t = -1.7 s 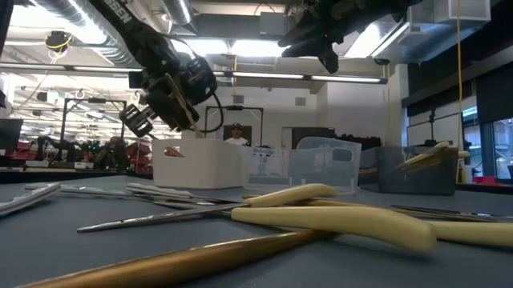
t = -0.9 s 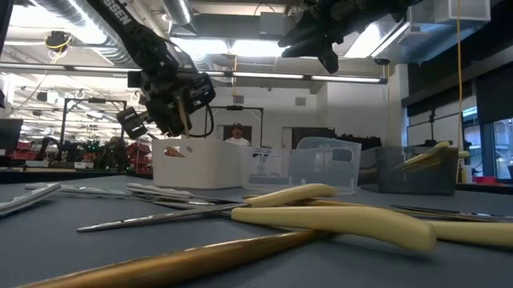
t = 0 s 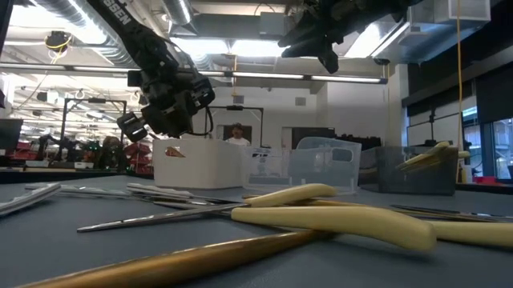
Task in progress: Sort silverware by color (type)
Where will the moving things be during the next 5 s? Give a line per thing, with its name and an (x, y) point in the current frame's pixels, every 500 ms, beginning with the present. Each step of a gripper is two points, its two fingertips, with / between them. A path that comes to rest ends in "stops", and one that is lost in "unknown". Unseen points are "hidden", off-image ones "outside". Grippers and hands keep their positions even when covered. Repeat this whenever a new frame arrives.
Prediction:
robot's left gripper: (179, 137)/(190, 130) (179, 137)/(190, 130) (181, 115)/(190, 107) (176, 80)/(183, 72) (170, 48)/(173, 37) (154, 26)/(153, 11) (139, 36)/(126, 21) (77, 111)/(49, 103) (55, 170)/(22, 170) (65, 174)/(35, 176) (61, 192)/(30, 195)
robot's right gripper: (280, 47)/(282, 55) (283, 53)/(285, 60) (286, 57)/(288, 64) stops

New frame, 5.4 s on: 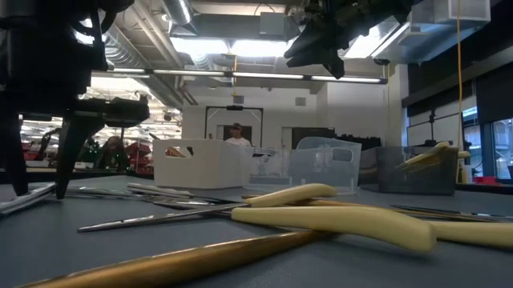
silver knife: (16, 205) (61, 215) (130, 149) (248, 74) (281, 82) (278, 100) (281, 124) (288, 151) (292, 160) stops
robot's left gripper: (58, 200)/(27, 204) (49, 201)/(37, 203) (79, 166)/(67, 167) (171, 102)/(164, 104) (222, 83)/(219, 86) (226, 97)/(223, 99) (240, 101)/(237, 104) (250, 134)/(247, 136) (252, 140)/(248, 143) (253, 141)/(249, 144) (261, 137)/(253, 143)
robot's right gripper: (286, 58)/(288, 65) (287, 54)/(289, 61) (316, 27)/(317, 34) (336, 33)/(336, 40) (333, 30)/(333, 37) (326, 21)/(326, 28) (315, 36)/(315, 43) (305, 41)/(306, 48) stops

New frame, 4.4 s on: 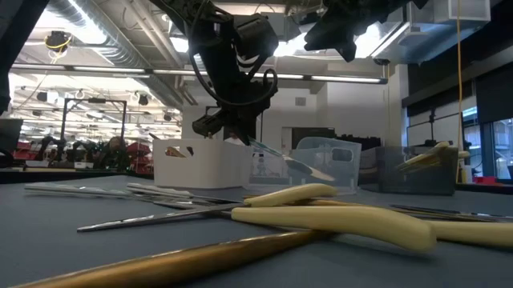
robot's left gripper: (252, 140)/(248, 143) (260, 137)/(253, 144) (264, 133)/(256, 139) (265, 81)/(261, 89) (234, 30)/(232, 31) (166, 18)/(161, 11) (116, 51)/(110, 43) (120, 54)/(115, 46) (121, 53)/(116, 45) (125, 52)/(121, 44) (125, 52)/(121, 44)
robot's right gripper: (305, 42)/(306, 48) (305, 42)/(306, 48) (305, 42)/(306, 48) (306, 42)/(306, 48) (301, 21)/(300, 28) outside (283, 21)/(279, 30) (282, 50)/(275, 55) (285, 122)/(277, 123) (300, 145)/(289, 147) (310, 149)/(287, 151)

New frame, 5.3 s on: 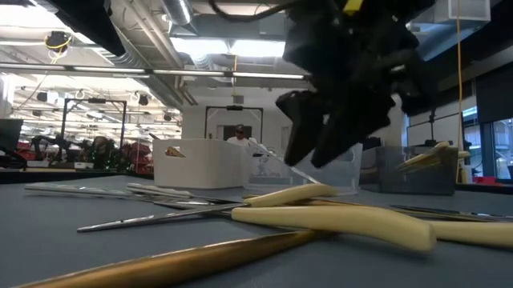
cream-handled knife: (220, 207) (220, 207) (220, 207) (219, 206) (218, 204) (216, 202) (218, 183) (239, 113) (274, 42) (331, 57) (388, 72)
robot's left gripper: (125, 52)/(121, 44) (128, 50)/(124, 42) (128, 50)/(124, 42) (128, 50)/(124, 42) (128, 50)/(124, 42) (128, 50)/(124, 42) (128, 50)/(124, 42) (131, 49)/(127, 42) (149, 47)/(149, 42) (199, 53)/(200, 51) (219, 66)/(220, 64)
robot's right gripper: (313, 165)/(290, 165) (315, 199)/(291, 194) (315, 199)/(291, 194) (313, 199)/(291, 194) (308, 197)/(295, 195) (304, 196)/(297, 194) (299, 178)/(293, 177) (300, 119)/(295, 119) (319, 54)/(316, 55) (375, 25)/(375, 28) (425, 62)/(427, 64)

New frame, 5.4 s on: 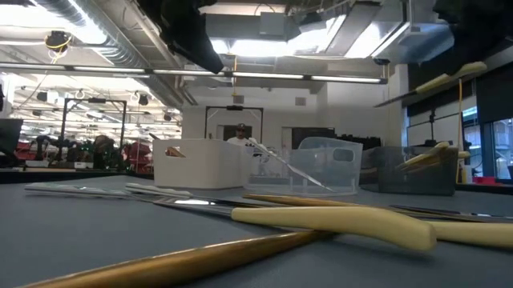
cream-handled knife: (433, 85) (436, 110) (421, 135) (417, 146) (416, 147) (416, 148) (417, 156) (418, 162) stops
robot's left gripper: (219, 71)/(221, 69) (219, 71)/(221, 69) (219, 71)/(221, 69) (219, 71)/(221, 69) (219, 72)/(221, 69) (219, 72)/(221, 69) (219, 72)/(221, 69) (194, 86)/(192, 82) (147, 110)/(140, 106) (101, 160)/(87, 158) (65, 188)/(48, 189)
robot's right gripper: (452, 75)/(456, 76) (457, 97)/(461, 97) (435, 122)/(438, 121) (428, 134)/(432, 133) (428, 136)/(432, 135) (427, 137)/(432, 135) (425, 137)/(434, 134) (424, 130)/(433, 127) (393, 99)/(402, 101) (346, 62)/(351, 70) (323, 69)/(326, 76)

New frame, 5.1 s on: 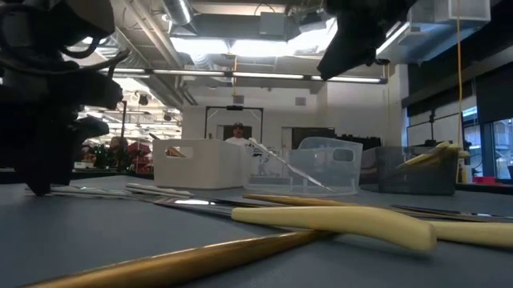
silver knife: (116, 194) (116, 194) (118, 194) (122, 193) (113, 175) (143, 142) (199, 99) (255, 55) (265, 83) (281, 123) (289, 159)
silver knife: (188, 195) (188, 195) (193, 195) (206, 194) stops
robot's left gripper: (62, 192)/(45, 193) (60, 198)/(44, 200) (63, 197)/(50, 199) (61, 197)/(55, 198) (48, 177)/(41, 177) (46, 115)/(39, 113) (130, 55)/(125, 53) (187, 60)/(185, 62) (211, 68)/(209, 70) (241, 98)/(238, 101) (246, 128)/(242, 131)
robot's right gripper: (319, 73)/(322, 80) (313, 83)/(317, 89) (313, 83)/(316, 89) (313, 83)/(316, 89) (316, 74)/(319, 80) (319, 76)/(320, 81) (323, 80)/(324, 85) (328, 54)/(329, 62) (335, 32)/(334, 43) stops

